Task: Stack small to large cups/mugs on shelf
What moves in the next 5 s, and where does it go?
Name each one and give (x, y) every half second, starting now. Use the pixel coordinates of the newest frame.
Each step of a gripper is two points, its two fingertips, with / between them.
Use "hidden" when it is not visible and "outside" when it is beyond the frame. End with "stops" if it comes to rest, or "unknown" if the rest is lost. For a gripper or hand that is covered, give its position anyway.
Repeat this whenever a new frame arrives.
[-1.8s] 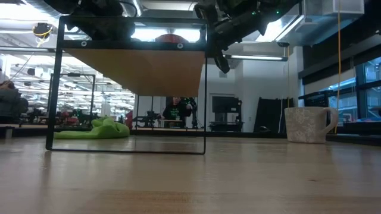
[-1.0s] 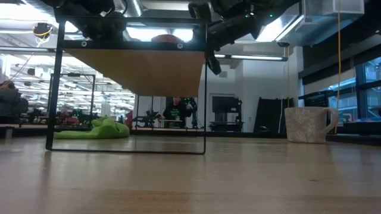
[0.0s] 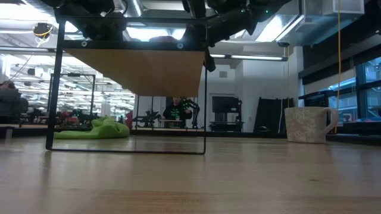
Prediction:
robot's right gripper: (168, 47)/(168, 47) (170, 52)/(170, 52) (172, 53)/(172, 54) (172, 54)/(172, 54) (175, 56)/(175, 56) (174, 55)/(174, 56) (175, 57)/(176, 58) (174, 57)/(174, 57) (174, 57)/(174, 57) (174, 57)/(174, 57) (176, 60)/(176, 60)

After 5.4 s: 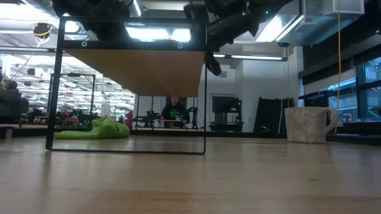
beige floral mug: (308, 125) (308, 125) (308, 125) (308, 125) (308, 125) (308, 125) (304, 125) (296, 125) (286, 124) (281, 124) (281, 124)
robot's left gripper: (138, 51)/(138, 50) (141, 18)/(141, 18) (141, 12)/(140, 11) (140, 12)/(140, 11) (141, 14)/(141, 13) (141, 15)/(141, 14) (141, 16)/(141, 16) stops
robot's right gripper: (173, 56)/(173, 56) outside (260, 17)/(261, 18) (300, 49)/(309, 53) (314, 88)/(333, 91) (314, 103)/(330, 105) (307, 106)/(320, 108) (288, 104)/(299, 108) (278, 99)/(289, 104) (259, 89)/(268, 96) (281, 66)/(286, 68)

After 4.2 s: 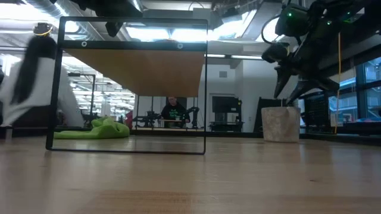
robot's right gripper: (271, 95)/(282, 101) (248, 62)/(256, 68) (293, 76)/(293, 76) (296, 104)/(297, 104) (265, 105)/(265, 105) (244, 81)/(244, 81) (267, 81)/(267, 81) (267, 97)/(267, 97) (268, 112)/(268, 112) (275, 114)/(275, 114) (276, 96)/(277, 96)

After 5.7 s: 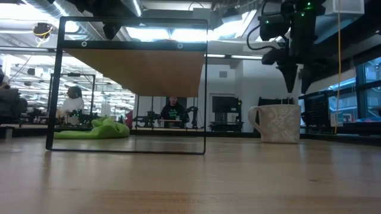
beige floral mug: (277, 124) (277, 124) (277, 123) (267, 101) (240, 53) (190, 24) (173, 22) (166, 26) (160, 30) (162, 32) (156, 38)
robot's left gripper: (138, 23)/(138, 22) (138, 21)/(138, 20) (138, 22)/(138, 21) (135, 17)/(134, 16) (113, 16)/(113, 15) (102, 23)/(101, 22) (98, 33)/(98, 33) (97, 35)/(97, 34) (96, 35)/(96, 35) (100, 30)/(100, 29) (101, 30)/(101, 30)
robot's right gripper: (287, 90)/(299, 91) (287, 105)/(301, 107) (289, 111)/(291, 112) (276, 93)/(277, 93) (260, 46)/(261, 47) (207, 20)/(208, 21) (193, 12)/(195, 13) (185, 28)/(187, 28) (179, 29)/(181, 30) (182, 34)/(184, 35) (172, 39)/(175, 42)

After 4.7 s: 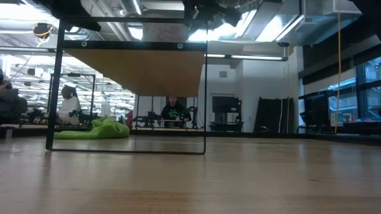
beige floral mug: (164, 33) (153, 41) (152, 45) (152, 46) (152, 46) (152, 46) (152, 46) (153, 46) (154, 46) stops
robot's left gripper: (100, 30)/(100, 29) (100, 31)/(100, 30) (100, 31)/(100, 30) (100, 30)/(100, 29) (98, 21)/(98, 20) outside (113, 9)/(113, 9) (117, 28)/(117, 28) (121, 34)/(121, 34) (125, 35)/(125, 35) (134, 37)/(134, 37)
robot's right gripper: (181, 34)/(184, 35) (169, 39)/(173, 42) (173, 39)/(176, 42) (174, 36)/(179, 39) (189, 24)/(194, 27) (200, 23)/(204, 26) (200, 23)/(205, 25) (199, 20)/(204, 22) stops

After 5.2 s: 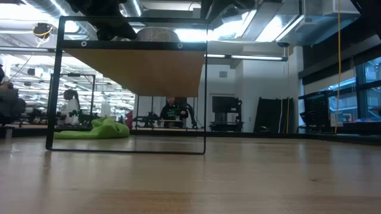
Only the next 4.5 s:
robot's left gripper: (135, 37)/(135, 37) (138, 32)/(138, 32) (128, 23)/(128, 23) (133, 36)/(133, 36) (134, 33)/(134, 33) (117, 27)/(117, 27) (66, 1)/(66, 1) outside outside outside
robot's right gripper: (200, 20)/(204, 23) (200, 20)/(204, 23) (200, 20)/(205, 23) (199, 20)/(204, 23) (199, 20)/(204, 23) (200, 18)/(205, 21) (199, 15)/(204, 18) (199, 5)/(204, 8) outside outside

